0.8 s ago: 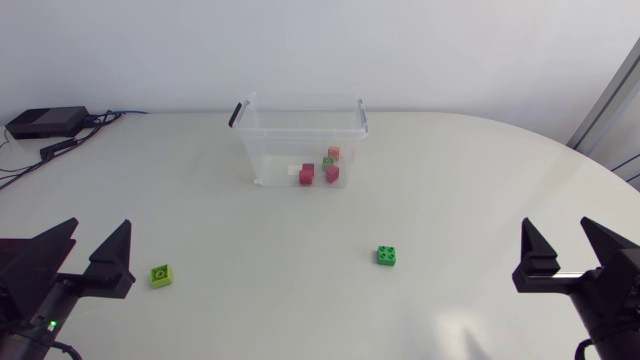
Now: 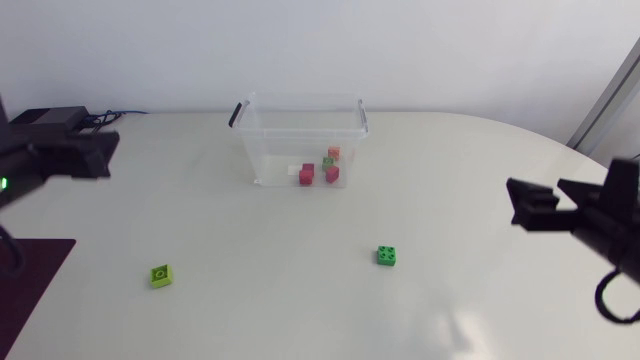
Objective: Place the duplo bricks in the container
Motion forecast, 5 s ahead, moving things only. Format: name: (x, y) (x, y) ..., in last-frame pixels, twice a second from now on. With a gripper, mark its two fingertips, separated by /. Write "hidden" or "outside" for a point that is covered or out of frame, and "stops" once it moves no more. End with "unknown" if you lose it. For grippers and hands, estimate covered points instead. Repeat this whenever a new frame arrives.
dark green duplo brick: (386, 255) (386, 255) (386, 255) hidden hidden (329, 115) (322, 144) (317, 162) stops
lime green duplo brick: (161, 276) (164, 275) (190, 267) (206, 263) (189, 260) (180, 260) (209, 253) (231, 249) (236, 248) (244, 247) (266, 197)
red duplo brick: (308, 170) (308, 170) (308, 170) (308, 170) (308, 170) (308, 170) (283, 170) (268, 170) stops
robot's left gripper: (72, 151)/(128, 151) (142, 226)/(153, 256) (176, 277)/(170, 313) (206, 275)/(203, 288) (204, 259)/(205, 278) (179, 244)/(180, 270) (202, 254)/(202, 266) (228, 247)/(227, 264) (239, 239)/(235, 264) (239, 251)/(237, 263) (257, 229)/(257, 239)
robot's right gripper: (500, 191)/(554, 192) (432, 239)/(461, 220) (378, 282)/(392, 247) (393, 269)/(398, 258) (366, 154)/(373, 143) (313, 116)/(327, 103) (331, 123)/(359, 95) (382, 172)/(412, 132) (412, 197)/(442, 155) (427, 206)/(460, 162) (442, 218)/(476, 173)

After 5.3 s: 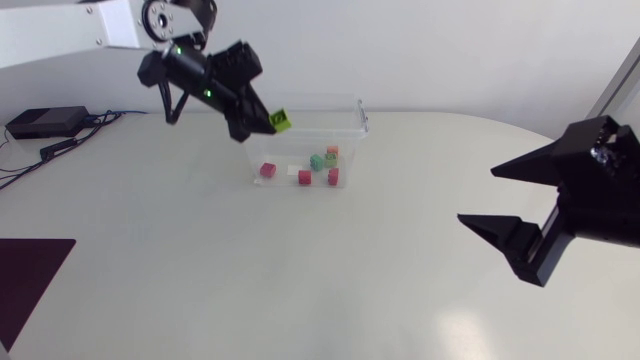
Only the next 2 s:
lime green duplo brick: (280, 121) (297, 164) (300, 174) stops
robot's left gripper: (272, 128)/(275, 138) (264, 119)/(278, 139) outside (60, 120)/(123, 147) (49, 176)/(116, 194)
robot's right gripper: (454, 226)/(488, 178) (474, 247)/(511, 193) (502, 243)/(549, 188) (532, 237)/(603, 207) (517, 227)/(584, 209)

